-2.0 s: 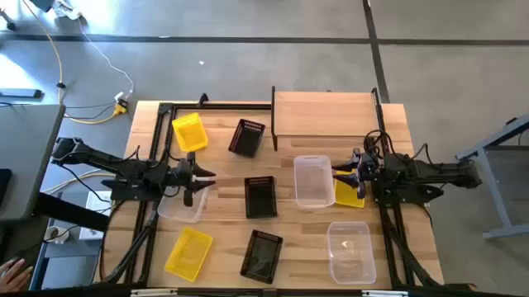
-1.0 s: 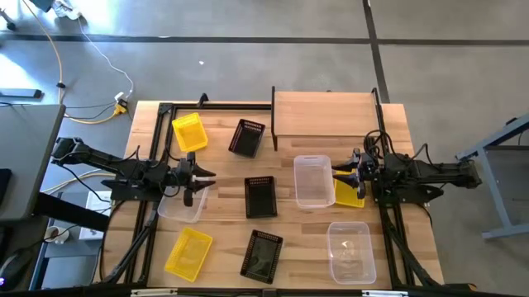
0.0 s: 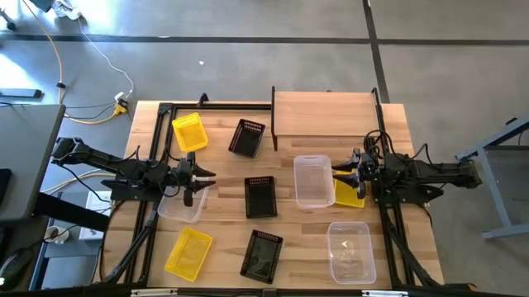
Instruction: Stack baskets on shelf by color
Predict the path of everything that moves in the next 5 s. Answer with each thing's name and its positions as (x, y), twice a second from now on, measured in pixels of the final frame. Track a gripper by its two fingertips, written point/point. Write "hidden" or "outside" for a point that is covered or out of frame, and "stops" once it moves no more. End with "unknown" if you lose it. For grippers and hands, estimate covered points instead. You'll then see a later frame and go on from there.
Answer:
robot's left gripper: (216, 176)/(216, 183) (216, 176)/(216, 183) (216, 178)/(216, 184) (216, 168)/(216, 174) (210, 151)/(211, 154) (199, 125)/(202, 129) (221, 124)/(225, 131) (242, 145)/(243, 152) (244, 157)/(244, 164) (241, 151)/(241, 157) (241, 154)/(240, 158)

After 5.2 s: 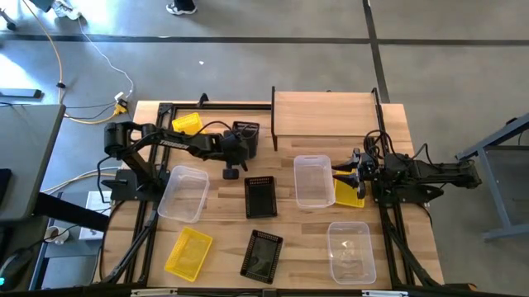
black slotted basket: (245, 140) (241, 131) (236, 98) (238, 68) (264, 80) (285, 90) (286, 96) (287, 102) (288, 106) stops
robot's left gripper: (241, 156)/(241, 157) (243, 151)/(243, 151) (243, 117)/(243, 117) (245, 90)/(245, 90) (273, 102)/(273, 102) (289, 115)/(289, 115) (291, 125)/(291, 125) (290, 127)/(290, 127) stops

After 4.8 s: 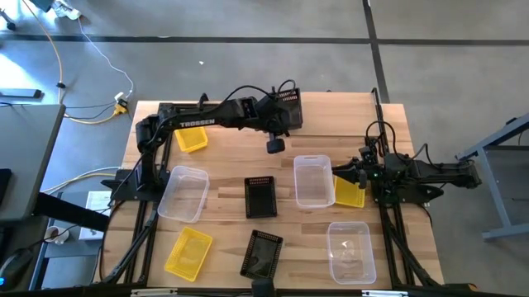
robot's left gripper: (286, 128)/(286, 128) (285, 126)/(286, 127) (285, 124)/(286, 128) (286, 123)/(287, 128) (294, 125)/(295, 130) (286, 116)/(287, 121) (260, 122)/(262, 128) (247, 145)/(248, 151) (235, 153)/(237, 159) stops
robot's right gripper: (332, 172)/(331, 169) (332, 172)/(331, 169) (332, 172)/(331, 169) (332, 172)/(331, 169) (332, 172)/(331, 170) (337, 165)/(334, 163) (336, 162)/(335, 158) (325, 177)/(326, 173) (321, 202)/(322, 195) (316, 210)/(317, 202) (316, 211)/(317, 203)

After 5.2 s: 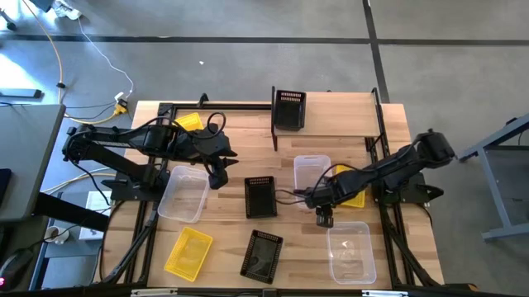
clear plastic container: (314, 181) (317, 184) (320, 182) (323, 172) (332, 144) (340, 117) (338, 106) (331, 108) stops
robot's right gripper: (317, 212)/(317, 204) (317, 210)/(318, 210) (319, 210)/(319, 210) (323, 196)/(323, 196) (329, 172)/(329, 172) (342, 139)/(342, 139) (340, 134)/(340, 134) (336, 136)/(336, 136) (334, 134)/(334, 134) (332, 131)/(332, 131) (333, 131)/(333, 127)

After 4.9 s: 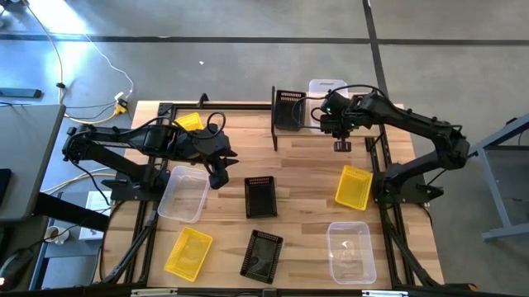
robot's left gripper: (237, 156)/(238, 161) (237, 156)/(238, 161) (237, 156)/(238, 161) (237, 155)/(238, 160) (217, 128)/(221, 131) (188, 122)/(193, 123) (179, 139)/(184, 138) (177, 144)/(181, 142) (176, 140)/(180, 138) (175, 142)/(179, 141) (179, 147)/(183, 146)
robot's right gripper: (333, 131)/(333, 128) (332, 134)/(332, 130) (333, 127)/(334, 123) (337, 121)/(338, 117) (330, 131)/(332, 127) (329, 134)/(330, 130) (325, 132)/(326, 128) stops

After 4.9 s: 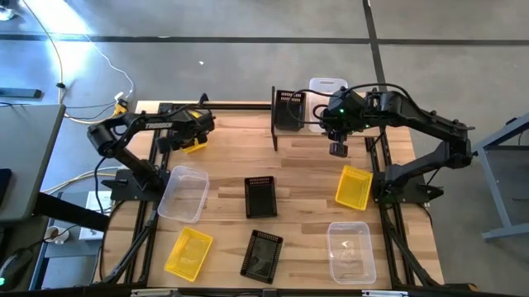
yellow slotted basket: (190, 133) (193, 130) (202, 131) (218, 135) (233, 142) (243, 157) (249, 167) (248, 167) (251, 167) (258, 166) (261, 164)
robot's left gripper: (177, 147)/(181, 146) (183, 144)/(183, 144) (192, 143)/(192, 143) (208, 144)/(208, 144) (222, 150)/(222, 150) (236, 169)/(236, 169) (237, 178)/(237, 178) (236, 179)/(236, 179) (241, 179)/(241, 179) (247, 178)/(247, 178) (248, 176)/(249, 176)
robot's right gripper: (322, 134)/(323, 129) (320, 132)/(321, 128) (314, 136)/(314, 131) (300, 153)/(300, 149) (289, 177)/(289, 172) (282, 202)/(280, 197) (270, 207)/(266, 199) (259, 197)/(256, 189) (260, 193)/(257, 185) (264, 188)/(262, 181) (264, 185)/(264, 185)

